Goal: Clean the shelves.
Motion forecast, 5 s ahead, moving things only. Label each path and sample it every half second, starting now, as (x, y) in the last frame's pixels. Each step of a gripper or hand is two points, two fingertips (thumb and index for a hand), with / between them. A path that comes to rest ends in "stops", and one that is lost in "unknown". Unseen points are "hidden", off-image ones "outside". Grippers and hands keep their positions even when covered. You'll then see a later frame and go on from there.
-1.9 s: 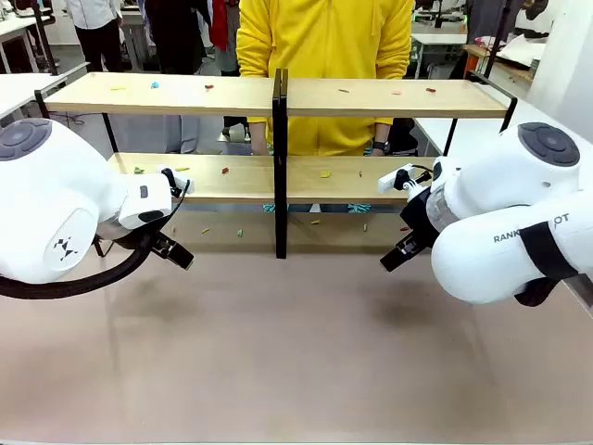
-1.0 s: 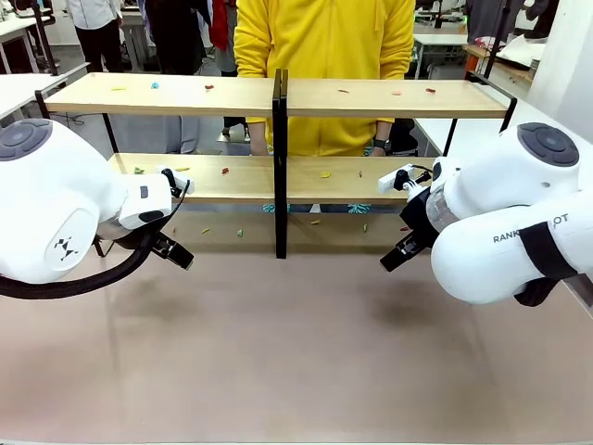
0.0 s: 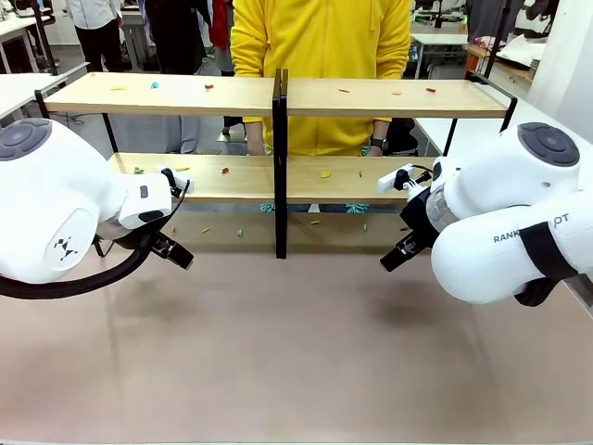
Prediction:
turquoise microfiber duster: (271, 193) (271, 193) hidden hidden hidden hidden hidden hidden hidden (225, 2) (221, 20)
hand on the left: (268, 171)/(263, 182) (269, 171)/(264, 182) outside outside outside outside outside outside outside (256, 4)/(225, 2) (258, 18)/(233, 17)
robot's left gripper: (186, 265)/(154, 245) (194, 247)/(164, 224) (77, 143)/(54, 110) outside outside outside outside outside outside stops
robot's right gripper: (413, 244)/(382, 265) (421, 224)/(389, 245) (505, 137)/(470, 159) (539, 112)/(504, 136) (527, 120)/(492, 139) (541, 114)/(498, 112) (558, 96)/(510, 93) (566, 97)/(517, 91) (560, 100)/(511, 95) stops

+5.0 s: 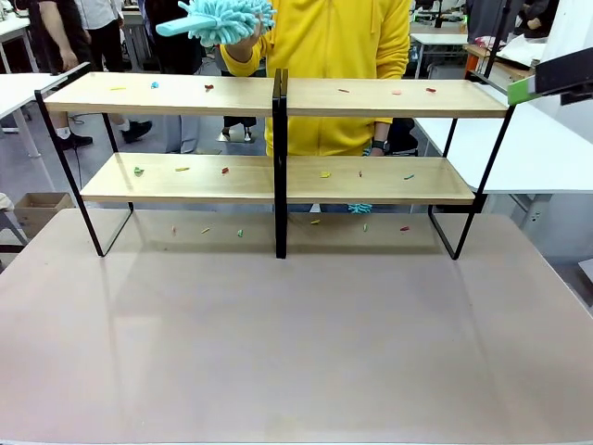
turquoise microfiber duster: (221, 20) (221, 22) (221, 23) (221, 23) (222, 25) (223, 26) (222, 23) (221, 16) (75, 7) hidden hidden
hand on the left: (258, 18)/(233, 17) (258, 19)/(233, 19) (259, 20)/(233, 21) (259, 20)/(233, 21) (260, 22)/(235, 23) (261, 23)/(236, 24) (269, 18)/(249, 17) (281, 7)/(271, 3) (268, 129)/(261, 138) (262, 185)/(255, 197) (260, 196)/(253, 205)
hand on the right: (366, 172)/(370, 184) (365, 172)/(369, 184) (365, 172)/(369, 184) (365, 172)/(369, 184) (366, 173)/(370, 185) (367, 173)/(370, 185) (372, 175)/(376, 187) (381, 177)/(385, 189) (378, 179)/(383, 191) (372, 186)/(377, 197) (362, 197)/(369, 206)
robot's left gripper: outside (44, 60)/(45, 80) outside/(101, 50) outside/(152, 54) (193, 3)/(195, 61) (208, 28)/(208, 43) (208, 33)/(208, 35) (207, 22)/(207, 30) outside/(76, 2) outside outside

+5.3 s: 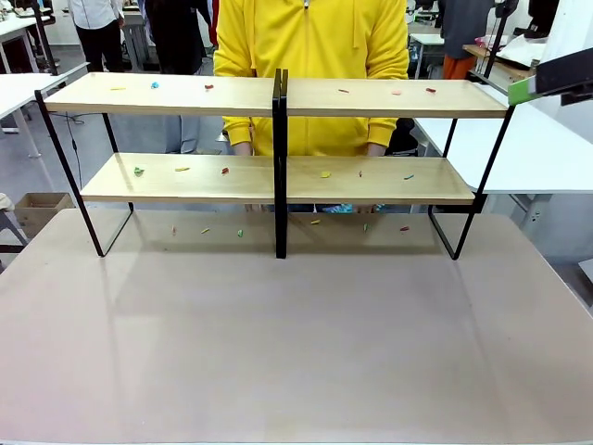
turquoise microfiber duster: hidden hidden (14, 3) (21, 4) (28, 4) (53, 34) (81, 70) (110, 106) (158, 190) (212, 286) (288, 243)
turquoise microfiber duster: (347, 199) (344, 157) (341, 115) (328, 91) (315, 68) (343, 64) (382, 66) (420, 67) (444, 71) (463, 76) (475, 76)
hand on the left: (258, 203)/(251, 210) (272, 142)/(265, 150) (286, 82)/(280, 90) (302, 57)/(296, 65) (318, 33)/(312, 41) (345, 31)/(338, 41) (373, 34)/(367, 47) (402, 38)/(396, 53) (421, 40)/(415, 56) (438, 42)/(431, 58) (442, 41)/(437, 58)
hand on the right: (357, 204)/(364, 211) (375, 184)/(382, 193) (394, 163)/(399, 175) (390, 169)/(395, 181) (385, 174)/(390, 187) (385, 176)/(390, 189) (387, 176)/(391, 189) (388, 177)/(393, 190) (389, 177)/(394, 190) stops
robot's left gripper: outside outside outside outside outside outside outside outside (70, 362)/(67, 360) (82, 358)/(79, 357) (266, 280)/(256, 283)

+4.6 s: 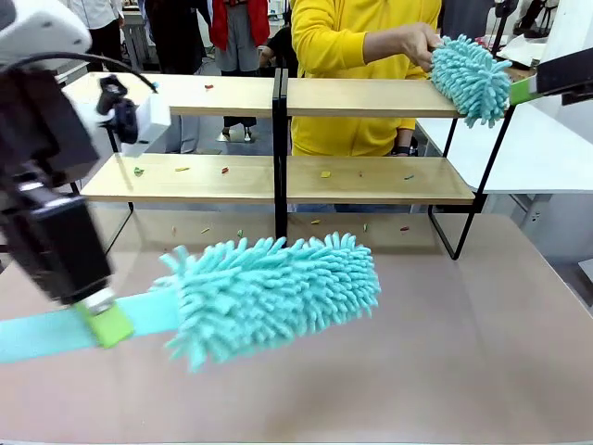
turquoise microfiber duster: (222, 305) (304, 227) (338, 202) (343, 204) (332, 196) (325, 192) (336, 188) (359, 184) (401, 184) (408, 188) (400, 208)
turquoise microfiber duster: (467, 77) (477, 76) (468, 30) (363, 165) hidden hidden hidden (211, 23) (251, 44) (214, 49) (154, 65)
hand on the left: (441, 43)/(435, 58) (442, 41)/(437, 57) (416, 30)/(418, 42) outside outside (257, 204)/(249, 210) outside (219, 19)/(205, 21) (243, 9)/(233, 22) (220, 11)/(205, 19) outside
hand on the right: (391, 177)/(396, 190) (394, 177)/(398, 190) (394, 177)/(398, 190) (387, 179)/(392, 191) (365, 197)/(372, 206) (357, 205)/(364, 211) outside outside outside outside outside
robot's left gripper: (112, 347)/(107, 346) (287, 268)/(278, 271) (338, 243)/(329, 245) (342, 246)/(332, 248) (342, 224)/(334, 225) (329, 220)/(321, 221) (335, 221)/(328, 223) (368, 217)/(361, 218) (402, 217)/(395, 218) (400, 226)/(393, 226) (395, 262)/(387, 260)

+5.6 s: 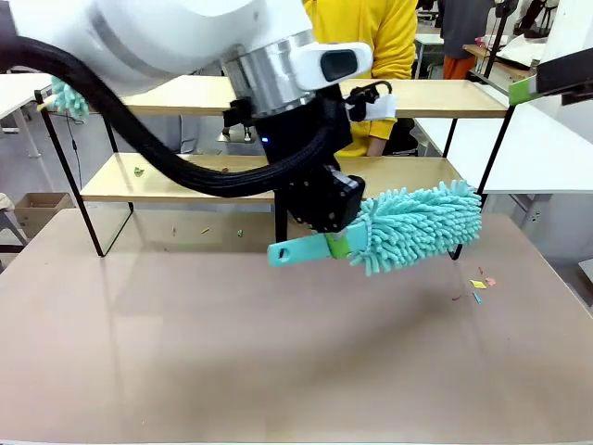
turquoise microfiber duster: (391, 232) (349, 251) (308, 270) (224, 223) (77, 78) hidden hidden hidden hidden (69, 198) (104, 257)
turquoise microfiber duster: (82, 83) (145, 104) (208, 125) (264, 152) (308, 188) (321, 197) (311, 189) (302, 181) (330, 188) (365, 196) (391, 197)
yellow paper strip: (43, 106) hidden hidden hidden (123, 258) (123, 258) (123, 258) (123, 258) (123, 258) (123, 258) hidden
hand on the left: outside outside outside (218, 130)/(210, 137) (243, 183)/(235, 189) (264, 190)/(256, 195) (283, 166)/(274, 170) (302, 141)/(292, 145) (333, 145)/(323, 150) (364, 153)/(354, 158) (384, 154)/(374, 160)
hand on the right: (361, 184)/(366, 196) (359, 183)/(363, 195) (356, 182)/(361, 195) (354, 187)/(359, 198) (351, 200)/(358, 208) (357, 199)/(365, 207) (371, 188)/(377, 199) (384, 178)/(389, 191) (391, 172)/(395, 185) stops
robot's left gripper: (342, 256)/(336, 254) (198, 295)/(196, 289) (180, 319)/(179, 312) (161, 289)/(160, 283) outside outside outside outside outside outside outside

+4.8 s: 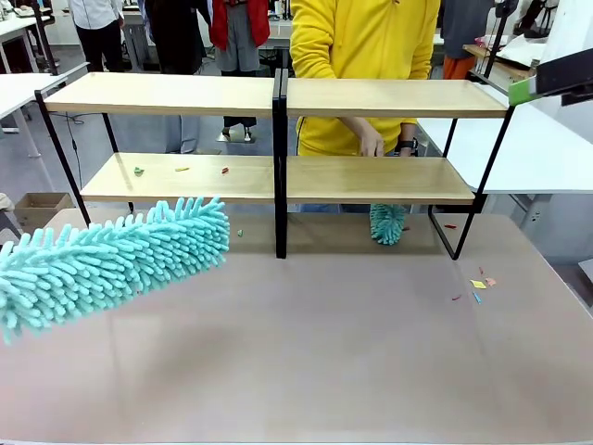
turquoise microfiber duster: (83, 273) (135, 233) (186, 193) (213, 187) (186, 185) (128, 183) (130, 178) (132, 173) (101, 190) (65, 165) hidden
turquoise microfiber duster: (385, 197) (401, 197) (418, 197) (418, 192) (388, 185) (352, 190) hidden hidden hidden (251, 178) (261, 193)
yellow paper strip: (182, 169) hidden hidden hidden hidden hidden hidden (68, 260) stops
red paper scrap: (225, 171) hidden hidden hidden hidden hidden hidden (67, 245) stops
red paper scrap: (405, 229) hidden hidden hidden (449, 226) stops
hand on the left: (380, 154)/(370, 160) (391, 154)/(381, 160) (402, 154)/(392, 160) (395, 150)/(387, 156) (365, 147)/(356, 155) (309, 159)/(301, 169) (282, 182)/(273, 189) (254, 205)/(246, 210) (240, 173)/(235, 179) (236, 133)/(231, 141) (255, 146)/(246, 152)
hand on the right: (395, 171)/(399, 184) (394, 171)/(399, 184) (394, 171)/(399, 184) (393, 172)/(397, 184) (392, 172)/(396, 185) (388, 176)/(393, 189) (373, 191)/(378, 200) (358, 206)/(364, 211) (354, 195)/(360, 204) (352, 177)/(357, 190) (355, 175)/(359, 188)
robot's left gripper: outside (4, 291)/outside (145, 230)/(138, 230) (192, 225)/(185, 225) (173, 215)/(166, 215) (110, 215)/(102, 216) (87, 189)/(77, 190) (114, 194)/(106, 195) outside outside outside

